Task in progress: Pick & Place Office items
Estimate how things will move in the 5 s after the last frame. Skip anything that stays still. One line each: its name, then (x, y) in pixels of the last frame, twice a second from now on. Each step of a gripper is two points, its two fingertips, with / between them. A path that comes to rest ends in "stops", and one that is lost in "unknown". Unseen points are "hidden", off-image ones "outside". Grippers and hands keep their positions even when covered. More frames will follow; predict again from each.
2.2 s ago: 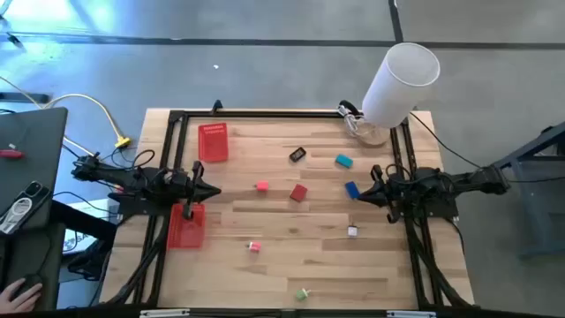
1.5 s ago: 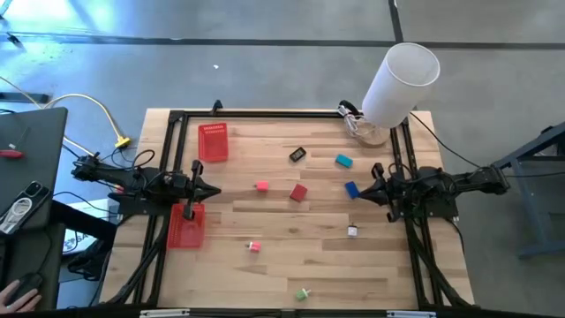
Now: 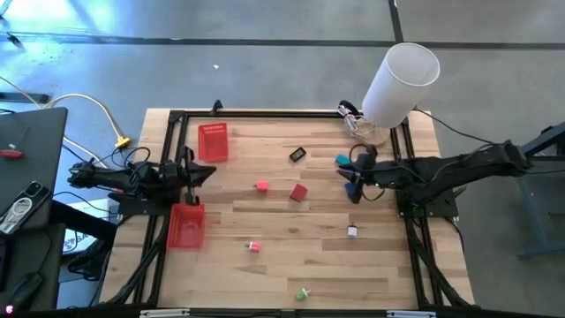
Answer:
robot's left gripper: (217, 169)/(217, 169) (217, 162)/(217, 163) (222, 155)/(223, 163) (227, 165)/(227, 173) (227, 164)/(228, 173) (228, 164)/(228, 173) (228, 164)/(228, 173) (228, 165)/(229, 174) stops
robot's right gripper: (336, 170)/(338, 167) (340, 170)/(352, 159) (343, 167)/(354, 156) (344, 165)/(356, 156) (339, 167)/(350, 157) (339, 167)/(350, 156) (342, 168)/(350, 159) (343, 164)/(347, 161) (343, 164)/(345, 162) (342, 166)/(343, 165) (339, 169)/(339, 169)

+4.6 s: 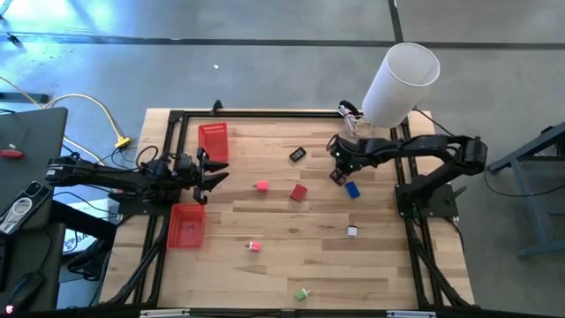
teal block: hidden (340, 142) hidden hidden hidden (342, 141) (342, 140) (340, 141) (337, 149) (327, 158) (318, 163)
robot's left gripper: (230, 166)/(230, 175) (233, 167)/(233, 176) (235, 169)/(235, 177) (234, 168)/(235, 176) (234, 168)/(235, 176) (234, 168)/(235, 177) (235, 169)/(235, 178) (235, 170)/(236, 178) (236, 174)/(236, 183) (241, 160)/(241, 165) (278, 155)/(279, 159)
robot's right gripper: (341, 167)/(342, 165) (340, 167)/(340, 167) (331, 152)/(336, 147) (334, 144)/(344, 137) (336, 143)/(346, 136) (336, 147)/(347, 139) (337, 149)/(346, 143) (339, 150)/(344, 146) (340, 154)/(345, 149) (321, 163)/(327, 157) (314, 167)/(319, 160)

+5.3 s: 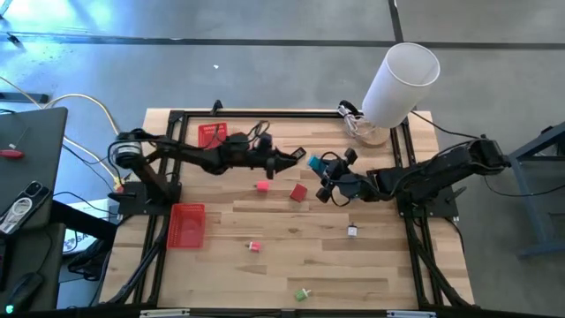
robot's left gripper: (297, 159)/(298, 162) (307, 160)/(307, 164) (307, 160)/(308, 163) (308, 162)/(309, 166) (308, 163)/(309, 167) (308, 165)/(309, 169) (308, 166)/(309, 170) (308, 166)/(309, 170) (308, 166)/(309, 170) (308, 167)/(309, 169) (308, 170)/(308, 172)
robot's right gripper: (314, 168)/(319, 162) (314, 169)/(319, 162) (315, 169)/(319, 162) (315, 169)/(319, 162) (314, 171)/(319, 164) (309, 173)/(313, 166) (308, 171)/(313, 164) (308, 171)/(312, 163) (307, 172)/(311, 165) (307, 173)/(311, 164) (303, 186)/(309, 171)

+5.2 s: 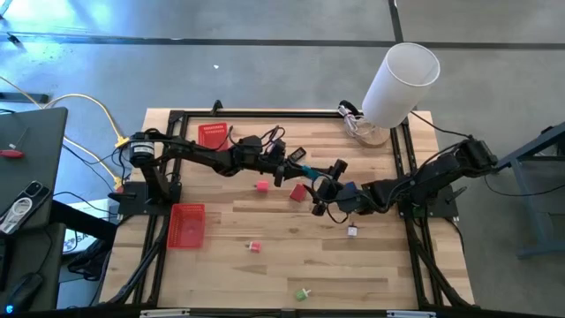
teal block: (309, 172) (308, 170) (302, 169) (293, 173) (279, 179) (264, 187) (252, 199) (250, 197) hidden hidden hidden
robot's left gripper: (307, 169)/(308, 171) (306, 168)/(307, 170) (299, 166)/(300, 168) (291, 172)/(291, 174) (278, 179)/(278, 182) (263, 187)/(264, 190) (253, 199)/(254, 202) (248, 196)/(249, 199) (237, 199)/(239, 202) (220, 196)/(221, 198) (209, 198)/(211, 201)
robot's right gripper: (304, 185)/(311, 170) (305, 193)/(312, 179) (311, 198)/(316, 185) (313, 198)/(318, 186) (313, 196)/(319, 184) (311, 192)/(317, 180) (310, 189)/(316, 177) stops

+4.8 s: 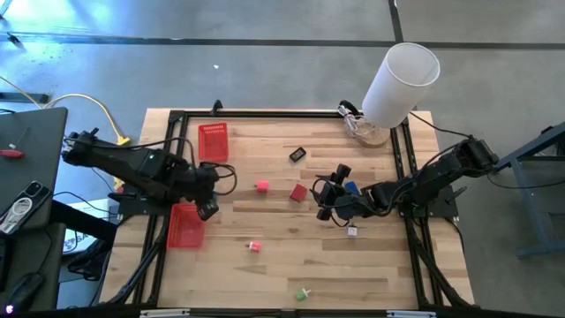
robot's left gripper: (213, 196)/(215, 199) (205, 200)/(207, 203) (197, 202)/(199, 204) (193, 207)/(195, 209) (188, 211)/(191, 212) (189, 213)/(192, 214) (189, 219)/(192, 220) stops
robot's right gripper: (310, 189)/(315, 177) (308, 186)/(314, 175) (306, 184)/(312, 173) (304, 183)/(310, 171) (301, 183)/(306, 171) (301, 183)/(306, 171) (298, 182)/(302, 170) stops

